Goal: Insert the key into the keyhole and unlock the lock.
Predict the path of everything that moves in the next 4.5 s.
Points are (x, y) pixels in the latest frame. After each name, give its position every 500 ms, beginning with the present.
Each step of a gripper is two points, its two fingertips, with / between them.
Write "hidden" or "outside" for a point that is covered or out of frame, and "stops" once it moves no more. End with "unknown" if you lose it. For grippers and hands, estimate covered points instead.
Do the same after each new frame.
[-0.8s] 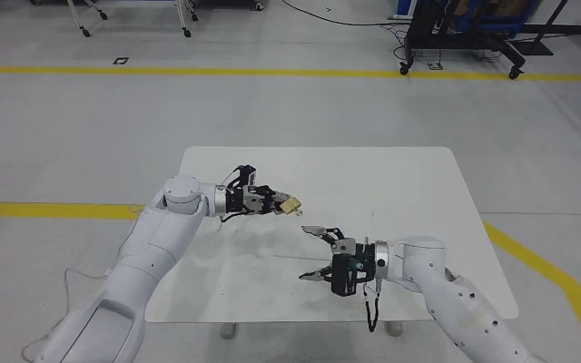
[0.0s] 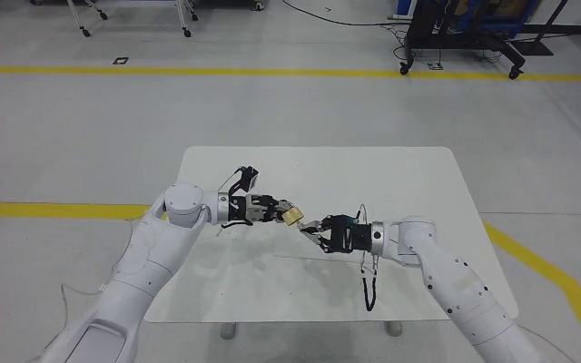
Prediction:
brass padlock: (290, 213) (289, 211) (287, 201) (288, 203) (289, 204) (291, 203) (290, 204) (298, 220) (302, 233) (299, 231)
small silver key: (299, 224) (298, 221) (297, 210) (297, 213) (299, 213) (302, 213) (301, 213) (304, 231) (305, 245) (299, 243)
robot's left gripper: (294, 208)/(294, 208) (292, 206)/(292, 205) (290, 196)/(290, 196) (291, 198)/(291, 198) (292, 200)/(292, 200) (292, 197)/(292, 197) (291, 198)/(291, 197) (291, 217)/(292, 217) (302, 226)/(310, 224) (277, 205)/(306, 185)
robot's right gripper: (299, 232)/(299, 232) (291, 231)/(291, 230) (298, 238)/(311, 195) (298, 222)/(304, 203) (297, 215)/(298, 211) (300, 215)/(300, 215) (303, 217)/(304, 214) (348, 226)/(381, 173) stops

